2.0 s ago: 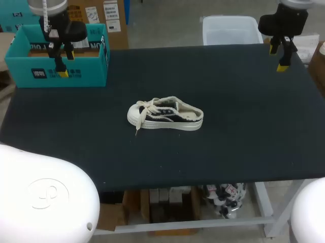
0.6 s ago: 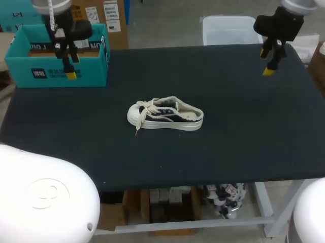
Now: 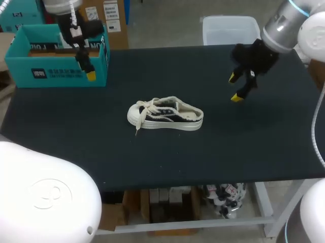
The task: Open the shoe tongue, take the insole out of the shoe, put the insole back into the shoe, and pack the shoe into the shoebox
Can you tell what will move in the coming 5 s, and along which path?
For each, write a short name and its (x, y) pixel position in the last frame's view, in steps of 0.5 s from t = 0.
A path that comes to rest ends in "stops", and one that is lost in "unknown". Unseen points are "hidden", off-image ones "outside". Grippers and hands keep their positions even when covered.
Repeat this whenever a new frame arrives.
robot's left gripper: (88, 70) (90, 73) (104, 75) (116, 79) (122, 86) (127, 88) (129, 89) (138, 86) (155, 94) (162, 97) (169, 100)
robot's right gripper: (235, 88) (230, 93) (224, 97) (211, 110) (202, 114) (197, 117) (196, 118) stops

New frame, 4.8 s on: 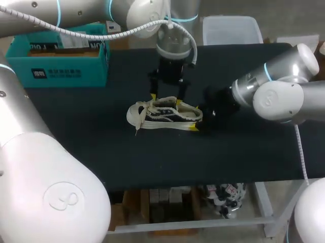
robot's left gripper: (166, 98) (170, 102) (168, 106) (160, 103) (146, 97) (144, 92) (144, 92) (141, 93) (151, 89) (157, 83) (158, 89)

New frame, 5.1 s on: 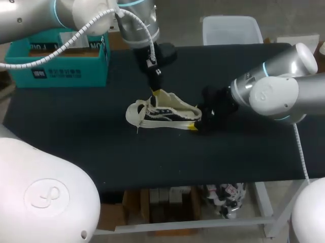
robot's left gripper: (157, 90) (163, 90) (168, 99) (168, 106) (169, 113) (168, 117) (167, 120) (168, 119) (168, 118) (168, 115) (170, 113)

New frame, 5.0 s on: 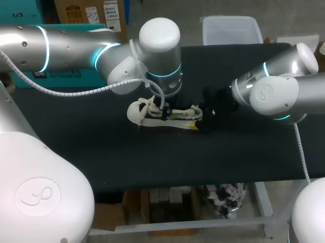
blue and cream insole: (167, 115) (167, 115) (169, 112) (172, 108) (177, 100) (183, 91) (178, 84) (157, 80) (136, 75) (119, 78) (109, 81)
robot's left gripper: (170, 112) (171, 111) (175, 106) (173, 102) (175, 95) (182, 88) (176, 79) (152, 75) (129, 71) (113, 76) (101, 79)
robot's right gripper: (195, 118) (195, 118) (195, 118) (195, 118) (194, 118) (196, 119) (208, 109) (205, 90) (189, 87) (177, 90) (172, 96)

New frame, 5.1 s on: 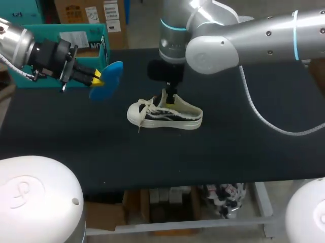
black and white canvas sneaker: (165, 112) (165, 111) (168, 113) (172, 114) (173, 115) (171, 120) stops
blue and cream insole: (107, 82) (109, 83) (113, 79) (118, 75) (122, 70) (123, 66) (123, 57) (126, 50) (138, 46) (142, 49) (142, 62)
robot's left gripper: (101, 79) (102, 80) (104, 78) (113, 70) (116, 65) (115, 62) (115, 54) (115, 46) (131, 40) (134, 45) (133, 56)
robot's right gripper: (172, 96) (172, 96) (176, 97) (183, 100) (184, 105) (182, 111) (181, 112) (191, 114) (199, 119) (206, 121) (206, 123)

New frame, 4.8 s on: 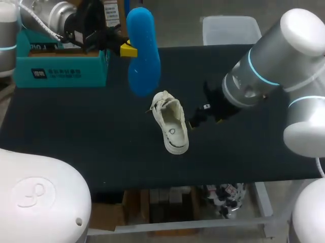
blue and cream insole: (143, 52) (140, 77) (142, 80) (145, 98) (152, 116) (160, 118) (166, 117) (167, 120) (167, 124) stops
robot's left gripper: (134, 48) (131, 75) (133, 77) (137, 94) (145, 113) (154, 110) (160, 111) (160, 116) (161, 121) stops
robot's right gripper: (206, 122) (204, 120) (207, 118) (208, 112) (209, 112) (204, 113) (199, 113) (194, 121) (187, 126) (183, 127) (180, 127)

